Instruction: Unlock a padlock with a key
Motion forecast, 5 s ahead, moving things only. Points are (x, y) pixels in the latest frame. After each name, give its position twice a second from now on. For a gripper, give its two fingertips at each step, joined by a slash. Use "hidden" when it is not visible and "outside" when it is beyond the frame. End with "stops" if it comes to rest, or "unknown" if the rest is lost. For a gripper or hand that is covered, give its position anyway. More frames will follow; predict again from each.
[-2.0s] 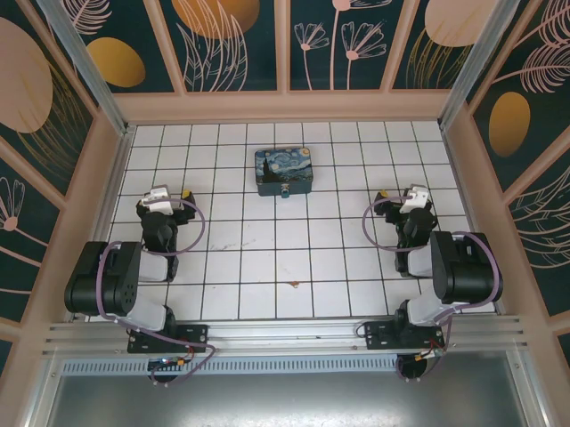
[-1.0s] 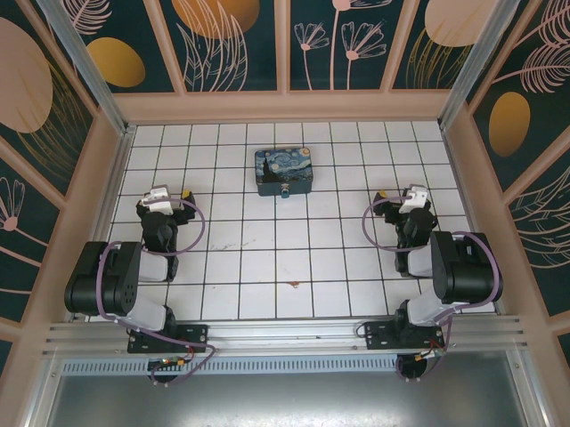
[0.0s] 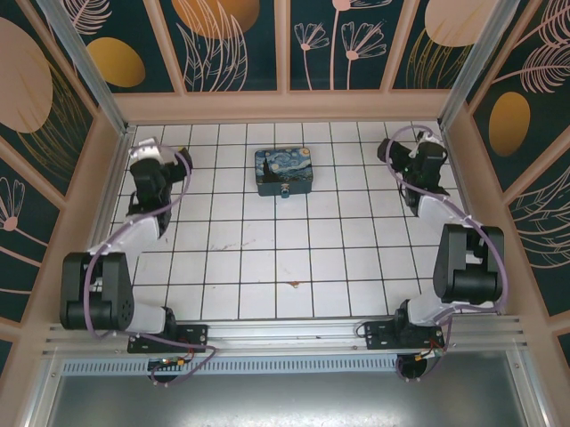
Starry Night tin box: (283, 172) (283, 172) (283, 172) (283, 172) (282, 173) (279, 194) (278, 220) (282, 228) stops
small teal padlock: (285, 192) (285, 192) (285, 192) (284, 193) (283, 194) (282, 217) (278, 244) (282, 254) (281, 254) (281, 254) hidden
robot's left gripper: (148, 158)/(179, 148) (187, 146)/(211, 134) (211, 152)/(233, 139) (235, 161)/(256, 150) (255, 165)/(276, 154) (254, 186)/(276, 175) (249, 219)/(272, 210) (255, 223)/(277, 214) (239, 207)/(262, 198) (224, 226)/(245, 214) (222, 229)/(244, 217)
robot's right gripper: (387, 142)/(412, 152) (353, 135)/(371, 146) (329, 135)/(346, 146) (306, 144)/(321, 154) (297, 154)/(309, 162) (297, 172)/(307, 177) (293, 206)/(305, 210) (295, 210)/(313, 218) (295, 219)/(321, 226) (287, 269)/(307, 265) (281, 282)/(298, 272)

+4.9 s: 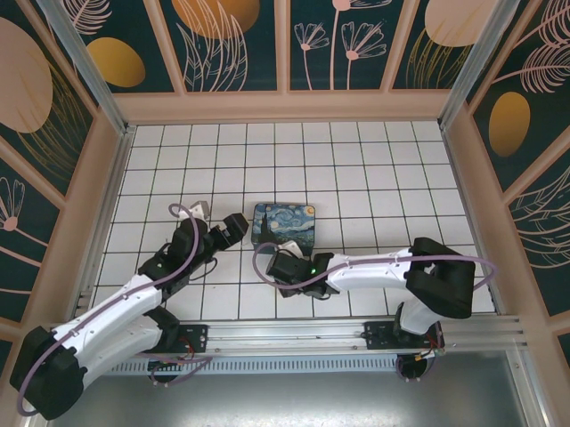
robot's left gripper: (221, 230)/(243, 217) (227, 224)/(250, 214) (229, 225)/(252, 215) (229, 225)/(252, 215) (230, 226)/(253, 216) (233, 227)/(256, 217) stops
robot's right gripper: (283, 281)/(299, 272) (284, 284)/(299, 273) (285, 285)/(298, 275) (285, 283)/(291, 279) (283, 277)/(283, 277) (276, 257)/(276, 257) (283, 274)/(302, 271) (286, 276)/(301, 274) (288, 276)/(293, 275) (290, 276)/(290, 276) (286, 256)/(286, 256)

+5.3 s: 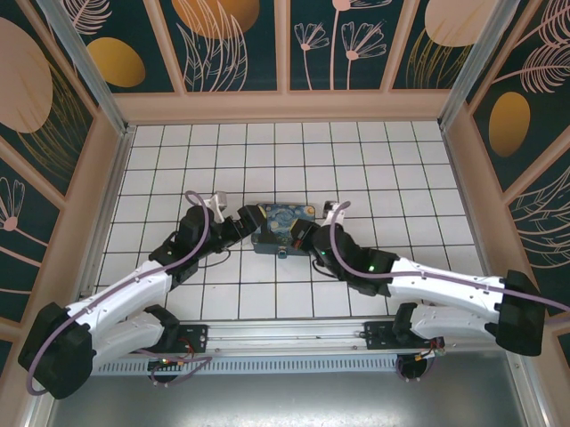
small key with brown head: hidden (303, 207) (290, 201) (275, 199) (263, 199) (267, 200) (268, 200) stops
robot's left gripper: (246, 224)/(263, 211) (268, 205)/(268, 187) (271, 202)/(266, 184) (272, 204)/(266, 186) (271, 202)/(266, 189) (269, 203)/(266, 194) (267, 200)/(265, 194) (267, 201)/(265, 195) (266, 202)/(263, 193) (266, 200)/(264, 195) (266, 201)/(266, 200)
robot's right gripper: (295, 221)/(295, 221) (310, 200)/(310, 200) (300, 193)/(300, 193) (282, 186)/(282, 186) (274, 187)/(274, 187) (276, 191)/(276, 191) (277, 192)/(277, 192) (277, 192)/(277, 192) (274, 194)/(274, 194) (272, 196)/(272, 196) (279, 201)/(285, 204)

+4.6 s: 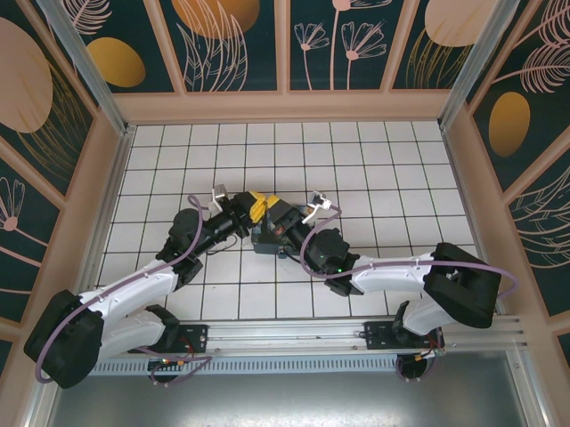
small key with brown head: (266, 202) (272, 204) (273, 199) (274, 193) (275, 190) (275, 188) (276, 188) (275, 188) (275, 188) (275, 187) (281, 189)
robot's left gripper: (266, 200)/(264, 195) (268, 200)/(268, 199) (273, 188)/(274, 188) (272, 182)/(272, 183) (271, 179)/(272, 180) (272, 179)/(273, 179) (273, 179)/(273, 179) (273, 179)/(273, 179) (272, 179)/(273, 179) (272, 181)/(273, 181) (262, 178)/(272, 181)
robot's right gripper: (273, 196)/(273, 196) (286, 204)/(294, 207) (308, 208)/(317, 210) (288, 203)/(295, 202) (285, 196)/(289, 192) (281, 190)/(284, 185) (277, 187)/(279, 184) (277, 186)/(278, 185) (275, 187)/(276, 186) (275, 186)/(276, 186) (279, 188)/(279, 188)

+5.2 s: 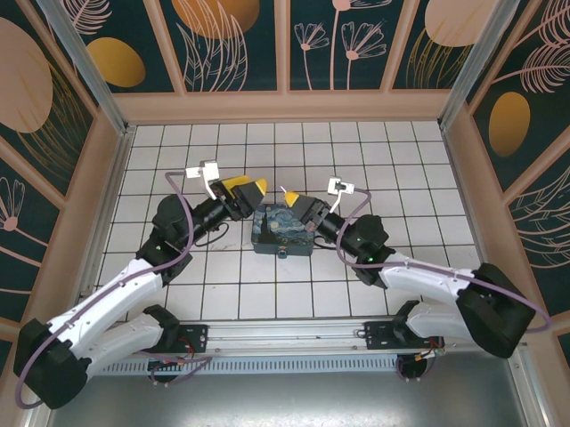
small key with brown head: (284, 190) (297, 203) (298, 211) (299, 213) (298, 212) (296, 211) (295, 212) (295, 216) stops
robot's left gripper: (248, 177)/(263, 180) (231, 194)/(252, 190) (238, 241)/(258, 238) (244, 253)/(264, 251) (253, 257)/(272, 258) (264, 256)/(283, 260) (270, 253)/(288, 258) (279, 252)/(298, 259) (271, 246)/(293, 254) (278, 246)/(299, 256) (281, 246)/(301, 256)
robot's right gripper: (288, 192)/(289, 192) (302, 204)/(302, 204) (301, 212)/(301, 212) (302, 214)/(302, 214) (299, 215)/(300, 215) (299, 211)/(299, 211) (298, 214)/(298, 214) (299, 219)/(299, 219) stops

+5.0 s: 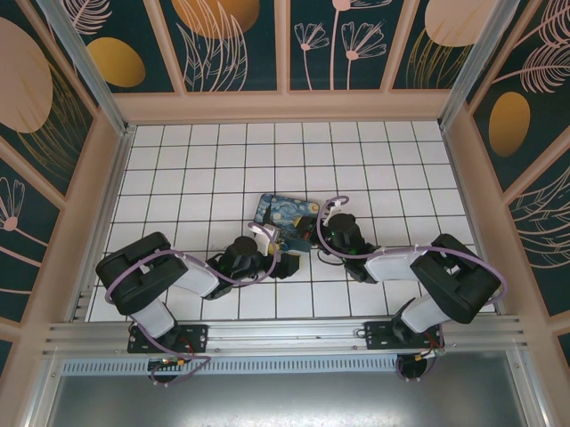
Starry Night tin box: (285, 222) (287, 221) (289, 222) (288, 223) (288, 223) (288, 223) (288, 223) (289, 223) (292, 224) (297, 225) (301, 227)
small teal padlock: (283, 246) (282, 245) (285, 245) (287, 246) (287, 246) (287, 246) (287, 246) (287, 246) hidden hidden (305, 253)
small key with brown head: (293, 217) (293, 217) (293, 217) (293, 217) (293, 217) (293, 217) (293, 217) (294, 218) (295, 220) (297, 230) (311, 254)
robot's left gripper: (281, 246)/(301, 256) (280, 243)/(301, 253) (287, 246)/(306, 255) (288, 248)/(306, 255) (289, 251)/(305, 256) (287, 250)/(300, 253) (287, 249)/(296, 251) (292, 249)/(293, 249) (292, 250)/(294, 250) (299, 252)/(301, 252) (300, 252)/(301, 252)
robot's right gripper: (297, 219)/(297, 219) (296, 219)/(296, 219) (296, 219)/(296, 219) (296, 219)/(296, 219) (296, 219)/(296, 219) (296, 219)/(296, 219) (296, 219)/(296, 219) (296, 219)/(296, 219) (295, 216)/(295, 216) (299, 231)/(299, 231) (316, 257)/(316, 257)

